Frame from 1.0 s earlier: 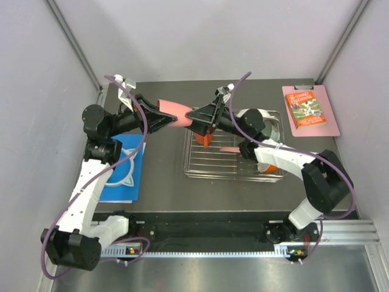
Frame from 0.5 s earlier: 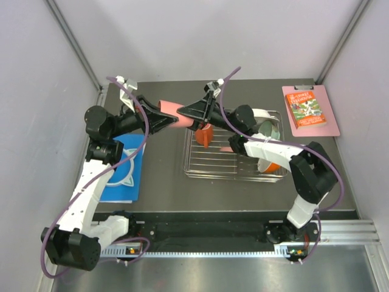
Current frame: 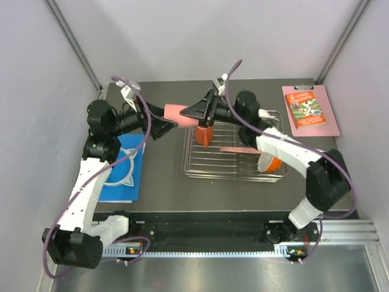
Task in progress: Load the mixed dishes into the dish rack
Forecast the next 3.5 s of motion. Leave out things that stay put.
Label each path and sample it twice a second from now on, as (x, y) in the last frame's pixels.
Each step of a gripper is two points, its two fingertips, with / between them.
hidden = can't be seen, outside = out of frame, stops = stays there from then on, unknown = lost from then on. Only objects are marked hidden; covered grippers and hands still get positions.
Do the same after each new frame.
pink cup: (181, 116) (198, 137) (204, 146) (204, 152) (204, 156) stops
robot's left gripper: (168, 111)/(177, 123) (120, 109)/(130, 106) (120, 133)/(134, 127) (119, 135)/(134, 130) (121, 134)/(135, 130) (122, 134)/(136, 129) (128, 134)/(144, 131) (136, 128)/(154, 130)
robot's right gripper: (181, 113)/(184, 118) (200, 131)/(214, 127) (202, 147)/(215, 138) (199, 155)/(211, 146) (198, 159)/(209, 150) (194, 163)/(210, 149) (195, 149)/(214, 134) (233, 139)/(259, 129)

